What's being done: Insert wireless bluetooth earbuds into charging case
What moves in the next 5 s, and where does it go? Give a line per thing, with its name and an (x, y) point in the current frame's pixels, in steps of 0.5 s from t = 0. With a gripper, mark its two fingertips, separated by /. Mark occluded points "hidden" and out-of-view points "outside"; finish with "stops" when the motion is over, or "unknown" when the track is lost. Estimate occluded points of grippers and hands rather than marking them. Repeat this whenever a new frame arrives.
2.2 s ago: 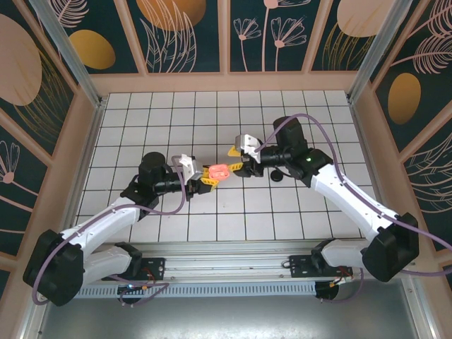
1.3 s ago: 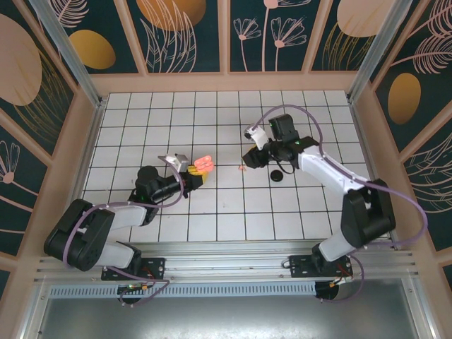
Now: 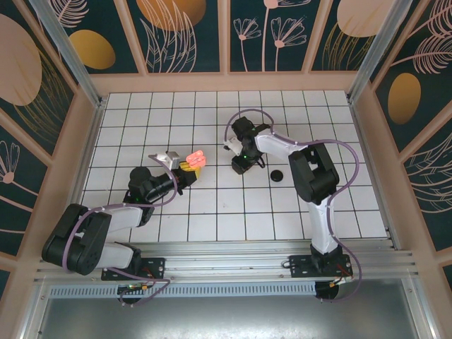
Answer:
pink charging case: (196, 160) (196, 160) (196, 160) (197, 161) (200, 163) (203, 164) stops
pink earbud: hidden hidden hidden hidden hidden hidden (229, 167) (220, 168) (213, 166) stops
robot's left gripper: (198, 165)/(199, 167) (198, 165)/(199, 167) (198, 165)/(199, 167) (199, 166)/(200, 168) (199, 167)/(201, 169) (200, 168)/(202, 170) (207, 171)/(208, 174) stops
robot's right gripper: (238, 170)/(243, 164) (239, 170)/(243, 165) (238, 169)/(241, 165) (239, 170)/(241, 167) (234, 166)/(237, 163) (231, 167)/(234, 164) (227, 159)/(229, 155) (219, 163)/(221, 159) (213, 161)/(214, 157) stops

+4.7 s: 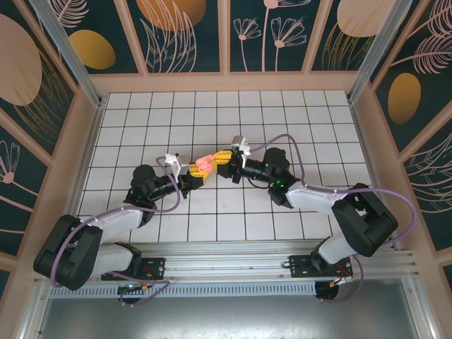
pink charging case: (206, 164) (205, 163) (205, 163) (205, 163) (205, 163) (205, 163) (205, 163) (206, 164) (204, 164) (186, 160) (164, 156)
pink earbud: (211, 165) (210, 165) (210, 165) (210, 165) (210, 165) (209, 165) (209, 165) (210, 165) (209, 165) (191, 160) (168, 155)
robot's left gripper: (207, 169)/(209, 172) (207, 168)/(208, 171) (206, 168)/(208, 171) (207, 168)/(208, 171) (207, 168)/(208, 171) (206, 168)/(208, 171) (206, 168)/(208, 171) (207, 169)/(208, 172) (206, 169)/(207, 172) (193, 155)/(196, 157) (163, 150)/(165, 150)
robot's right gripper: (211, 162)/(213, 157) (210, 164)/(212, 158) (209, 166)/(213, 156) (216, 164)/(221, 151) (213, 165)/(220, 153) (211, 164)/(218, 152) (209, 164)/(216, 151) (218, 157)/(225, 145) (212, 161)/(218, 150) (213, 146)/(221, 139) (197, 154)/(206, 149)

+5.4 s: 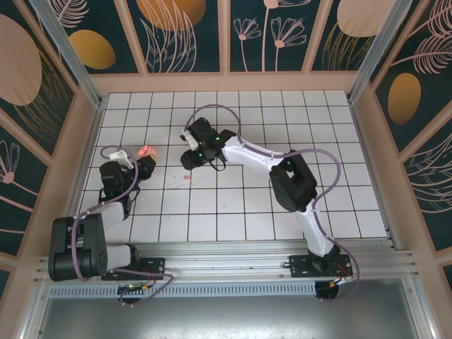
pink earbud: (187, 178) (187, 178) (187, 178) (187, 178) hidden hidden hidden hidden (227, 186) hidden (227, 187)
robot's right gripper: (185, 163)/(194, 157) (179, 175)/(186, 169) (180, 177)/(187, 171) (182, 177)/(186, 173) (187, 178)/(191, 175) (210, 184)/(215, 181) (224, 190)/(230, 188) (220, 182)/(230, 178) (220, 184)/(228, 179) (221, 189)/(229, 185) (218, 187)/(227, 183)

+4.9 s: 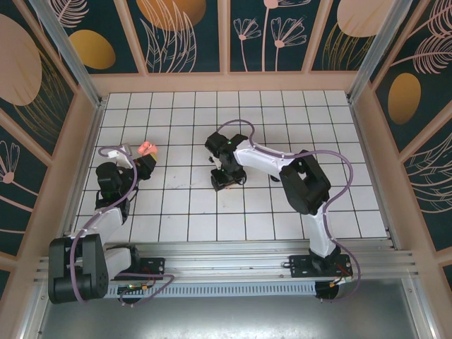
pink charging case: (148, 149) (148, 149) (148, 149) (149, 149) (151, 149) (156, 150) (166, 149) (181, 154) (196, 159) stops
pink earbud: (151, 148) (152, 148) (152, 147) (153, 147) (154, 148) (160, 149) (170, 148) (186, 153) (201, 159) stops
robot's left gripper: (151, 154)/(153, 154) (152, 154)/(154, 154) (152, 154)/(154, 153) (152, 154)/(154, 153) (154, 154)/(156, 154) (160, 156)/(162, 155) (169, 154)/(171, 155) (186, 161)/(188, 163) (199, 164)/(200, 167) stops
robot's right gripper: (218, 189)/(227, 185) (218, 183)/(227, 179) (221, 188)/(228, 184) (222, 188)/(227, 185) (221, 186)/(225, 184) (219, 176)/(223, 174) (213, 158)/(217, 157) (207, 145)/(210, 142) (203, 144)/(205, 141) (201, 143)/(204, 140) (199, 141)/(201, 137)

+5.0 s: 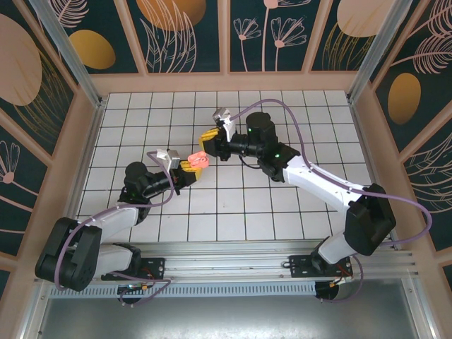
robot's right gripper: (199, 141)/(201, 137) (200, 139)/(202, 136) (200, 138)/(201, 134) (200, 137)/(202, 134) (200, 143)/(201, 139) (198, 152)/(199, 148) (197, 157)/(198, 153) (196, 161)/(197, 157) stops

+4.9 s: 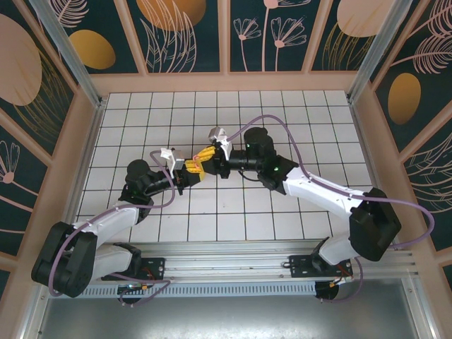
robot's right gripper: (196, 161)/(198, 157) (199, 160)/(200, 155) (203, 156)/(204, 152) (205, 155)/(206, 151) (204, 157)/(206, 152) (205, 157)/(206, 152) (205, 156)/(206, 152) (203, 155)/(204, 151) (198, 156)/(200, 152) stops

